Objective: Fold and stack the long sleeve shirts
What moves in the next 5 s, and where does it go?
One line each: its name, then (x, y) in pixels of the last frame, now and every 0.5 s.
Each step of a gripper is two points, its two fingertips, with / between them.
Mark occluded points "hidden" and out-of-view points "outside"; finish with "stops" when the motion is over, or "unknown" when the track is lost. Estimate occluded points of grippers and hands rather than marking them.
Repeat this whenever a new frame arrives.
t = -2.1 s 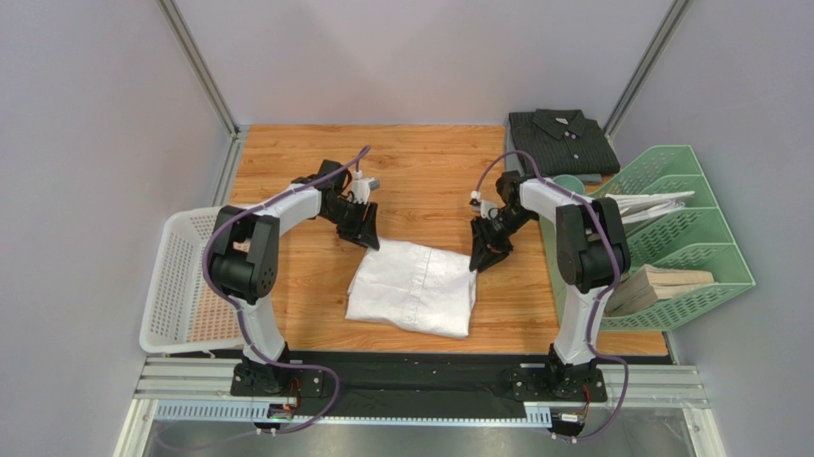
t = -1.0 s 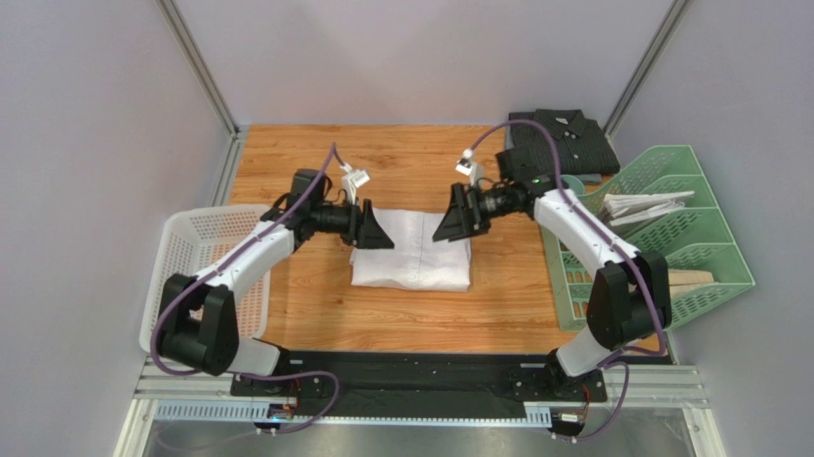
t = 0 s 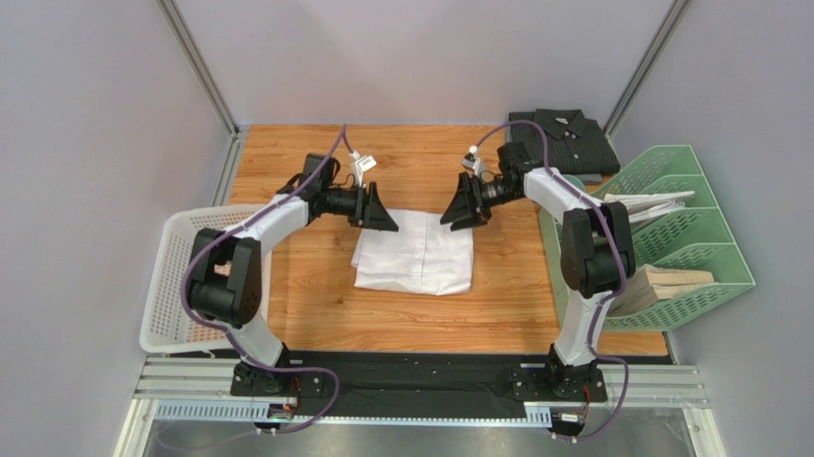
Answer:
white long sleeve shirt: (413, 251) (420, 253) (440, 256) (440, 256) (440, 256) (423, 249) (373, 195) (369, 193) (383, 252) (388, 264) (395, 268)
robot's left gripper: (390, 229)/(398, 229) (394, 240)/(401, 237) (382, 245)/(393, 245) (385, 236)/(403, 233) (412, 241)/(422, 237) (416, 240)/(416, 240) (368, 182)/(368, 182) (369, 182)/(369, 182) (404, 271)/(409, 286) (380, 245)/(382, 251) (392, 302)/(392, 302)
robot's right gripper: (441, 223)/(450, 229) (440, 224)/(448, 228) (420, 223)/(433, 217) (440, 249)/(456, 238) (444, 252)/(459, 242) (442, 250)/(460, 241) (471, 229)/(494, 222) (475, 236)/(498, 233) (483, 248)/(506, 247) (480, 265)/(494, 267) (482, 266)/(494, 268)

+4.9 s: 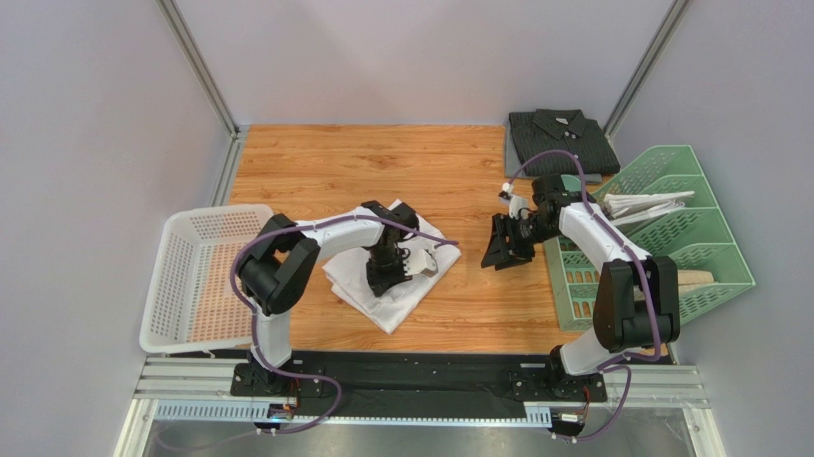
white long sleeve shirt: (390, 267) (433, 277) (400, 286) (382, 315) (382, 315) (384, 311) (406, 289) stops
robot's left gripper: (380, 296)/(380, 297) (423, 245)/(430, 258) (365, 242)/(373, 252) (359, 260)/(366, 274) (374, 308)/(371, 322) (398, 325)/(397, 329) (383, 266)/(386, 283) (371, 262)/(376, 276) (435, 247)/(435, 264) (460, 260)/(461, 277) (462, 272)/(463, 282)
robot's right gripper: (482, 266)/(494, 268) (473, 254)/(484, 255) (436, 247)/(437, 247) (404, 276)/(405, 264) (450, 298)/(456, 292) (452, 269)/(452, 269) (464, 237)/(473, 231) (458, 269)/(466, 264) (471, 278)/(475, 279) (466, 289)/(470, 290) (464, 294)/(466, 296)

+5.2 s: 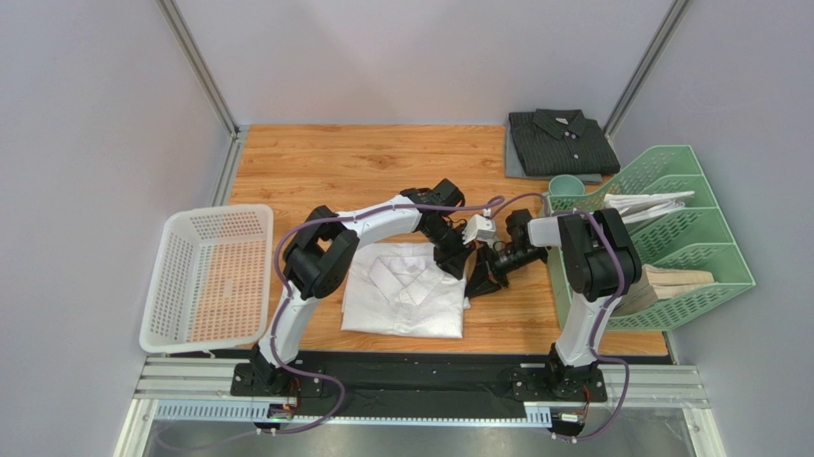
white long sleeve shirt: (406, 289) (407, 286) (406, 283) (406, 283) (406, 283) (405, 276) (403, 261) (401, 256) (401, 256) (404, 256) (409, 255)
robot's left gripper: (462, 275)/(463, 279) (467, 260)/(467, 260) (464, 253)/(464, 253) (415, 231)/(420, 240) (362, 252)/(371, 259) (364, 258)/(364, 258) (360, 222)/(361, 222) (383, 242)/(391, 254) (380, 287)/(389, 279) (369, 278)/(379, 269) (396, 255)/(403, 273)
robot's right gripper: (463, 295)/(464, 295) (459, 298)/(459, 298) (458, 302)/(458, 303) (466, 293)/(475, 297) (470, 265)/(479, 267) (466, 263)/(466, 263) (463, 229)/(464, 229) (419, 244)/(434, 246) (402, 279)/(415, 291) (418, 271)/(429, 283) (455, 246)/(473, 249)

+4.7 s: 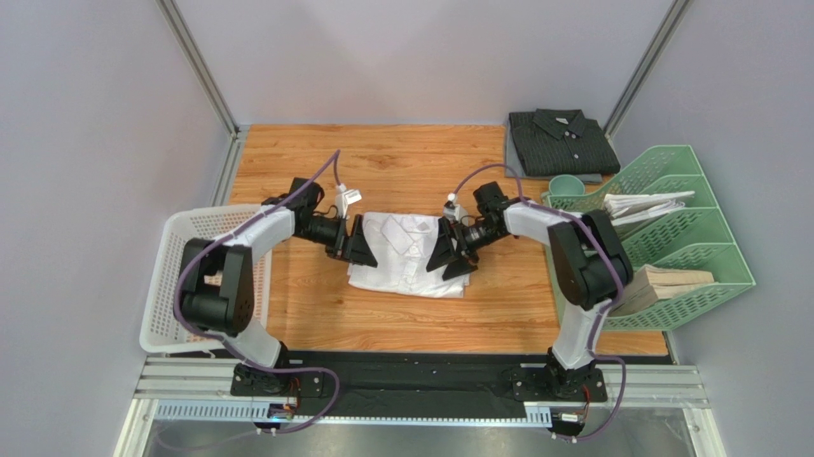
white long sleeve shirt: (407, 255) (410, 254) (411, 252) (407, 243) (406, 240) (409, 238) (429, 213) (465, 170) (501, 145) (516, 129) (527, 125)
robot's left gripper: (365, 264)/(378, 265) (436, 285)/(436, 300) (448, 289)/(448, 289) (446, 261)/(446, 261) (445, 259)/(445, 259) (446, 254)/(446, 254) (393, 230)/(407, 258) (363, 251)/(378, 279) (357, 253)/(373, 281) stops
robot's right gripper: (427, 269)/(442, 277) (482, 254)/(504, 263) (484, 255)/(506, 268) (463, 251)/(482, 271) (442, 239)/(457, 260) (439, 224)/(448, 237) (454, 193)/(454, 193) (493, 137)/(493, 137) (523, 107)/(523, 107) (534, 89)/(534, 89) (550, 87)/(550, 87)

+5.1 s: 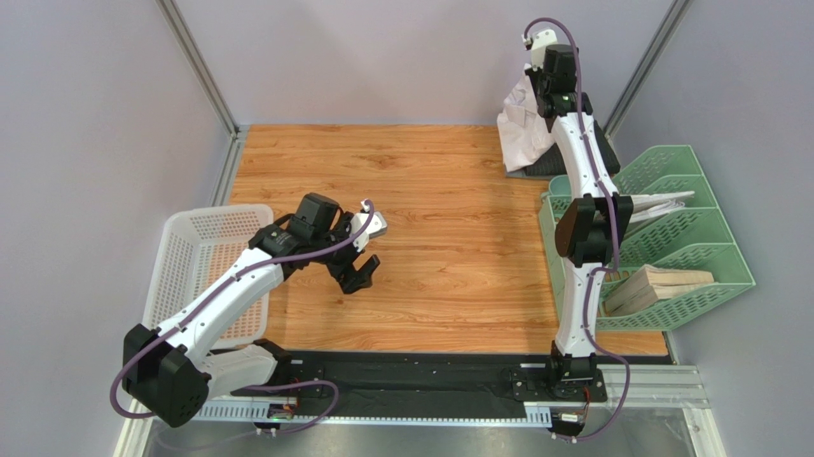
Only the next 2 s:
white long sleeve shirt: (529, 124) (537, 124) (542, 130) (544, 135) (544, 137)
robot's left gripper: (356, 255)/(371, 284) (355, 256)/(371, 285) (356, 259)/(371, 287) (356, 263)/(371, 289) (345, 242)/(363, 263)
robot's right gripper: (553, 87)/(553, 87) (569, 85)/(569, 85) (578, 99)/(578, 99) (587, 112)/(595, 108) (585, 95)/(622, 83)

